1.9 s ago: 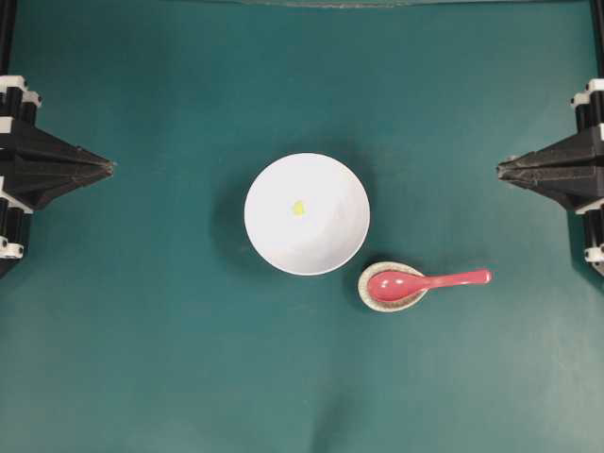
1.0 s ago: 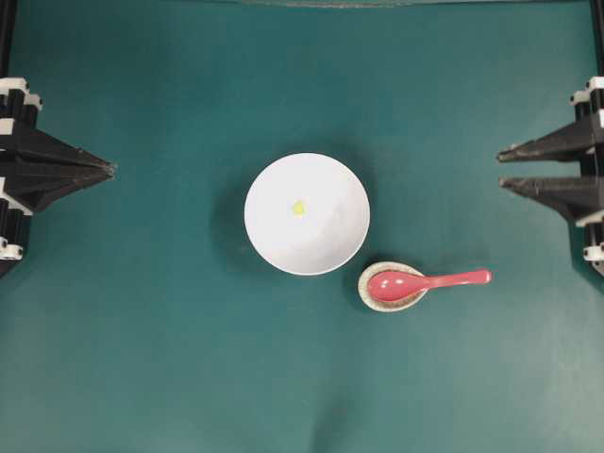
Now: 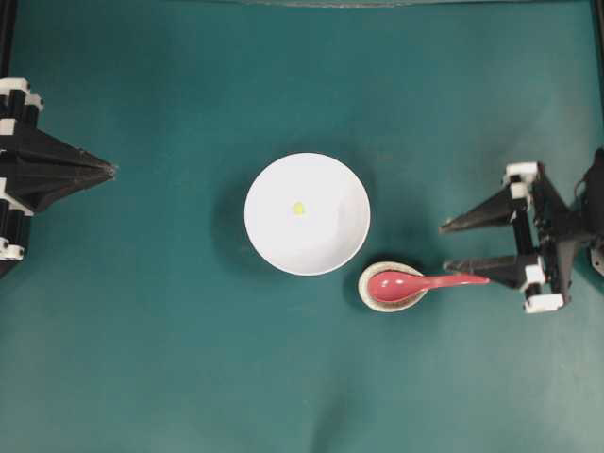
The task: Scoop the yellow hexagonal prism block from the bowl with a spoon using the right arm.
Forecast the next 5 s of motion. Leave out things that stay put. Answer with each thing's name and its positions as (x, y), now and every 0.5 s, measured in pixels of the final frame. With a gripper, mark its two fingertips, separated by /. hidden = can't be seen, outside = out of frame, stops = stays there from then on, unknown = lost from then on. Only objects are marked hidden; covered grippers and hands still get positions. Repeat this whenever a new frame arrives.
red spoon: (425, 283) (425, 283) (425, 283) (424, 284) (424, 288) (427, 295) (424, 285) (421, 275) (420, 271) (423, 280) (424, 284)
robot's right gripper: (455, 278)/(446, 218) (448, 304)/(438, 249) (443, 309)/(435, 257) (440, 306)/(433, 258) (436, 297)/(431, 265) (438, 307)/(432, 274) (435, 282)/(431, 250) (432, 275)/(430, 245) (427, 279)/(425, 244) (430, 289)/(426, 236) (453, 292)/(445, 239)

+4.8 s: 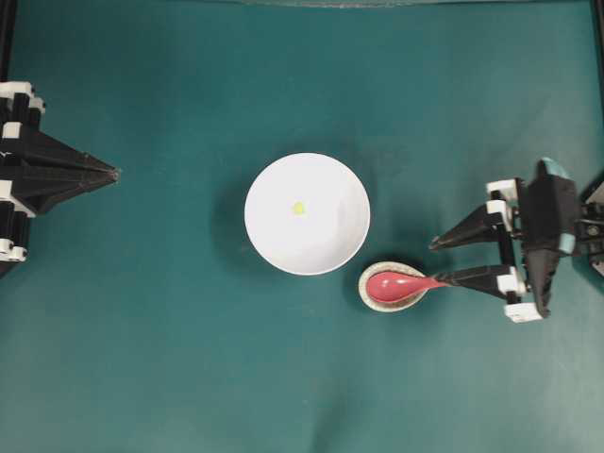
red spoon: (424, 284) (424, 284) (424, 284) (424, 284) (423, 284) (423, 285) (419, 272) (407, 238) (379, 210) (357, 210) (345, 210)
robot's right gripper: (440, 288)/(435, 235) (454, 299)/(446, 246) (445, 300)/(438, 249) (446, 305)/(437, 254) (444, 300)/(438, 260) (444, 296)/(439, 264) (450, 293)/(443, 260) (429, 252)/(427, 218) (394, 220)/(395, 187) (367, 220)/(368, 188) (357, 221)/(358, 190)

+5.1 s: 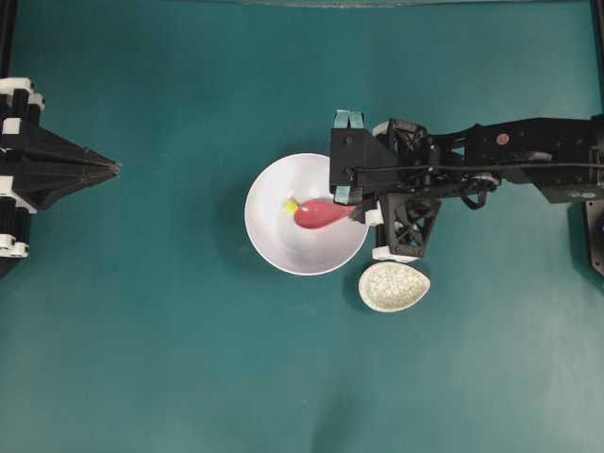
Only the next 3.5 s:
red spoon: (343, 210) (330, 205) (318, 201) (311, 195) (322, 181) (333, 166) (345, 161) (348, 160)
yellow hexagonal block: (291, 206) (284, 203) (277, 201) (274, 196) (284, 180) (294, 165) (308, 159) (311, 159)
robot's right gripper: (352, 220)/(353, 189) (333, 215)/(335, 184) (324, 212)/(326, 180) (320, 210)/(322, 178) (324, 196)/(327, 162) (356, 184)/(358, 146) (379, 178)/(381, 139) (379, 179)/(381, 140)

